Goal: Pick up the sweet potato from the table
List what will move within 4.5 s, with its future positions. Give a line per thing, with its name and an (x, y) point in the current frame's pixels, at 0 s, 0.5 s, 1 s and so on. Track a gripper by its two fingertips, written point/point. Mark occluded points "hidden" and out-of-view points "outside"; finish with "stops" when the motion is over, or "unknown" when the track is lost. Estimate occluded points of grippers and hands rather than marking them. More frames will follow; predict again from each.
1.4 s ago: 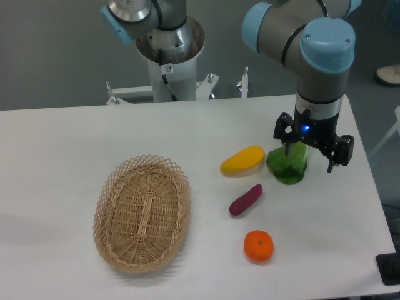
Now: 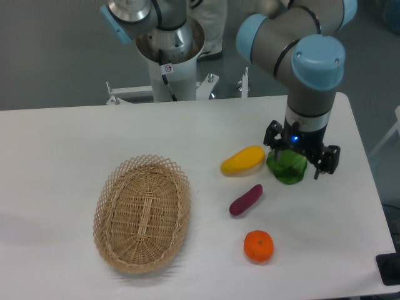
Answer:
purple sweet potato: (246, 200) (246, 200) (246, 200) (246, 200) (246, 203) (250, 208) (246, 208) (244, 205) (242, 202) (240, 200)
gripper: (317, 175)/(279, 158) (289, 196)/(255, 180) (273, 199)/(245, 180) (265, 203)/(238, 186) (257, 202)/(247, 195) (258, 202)/(252, 198) (258, 204)/(249, 199) (245, 198)/(235, 195) (249, 199)/(239, 196) (250, 198)/(239, 195)

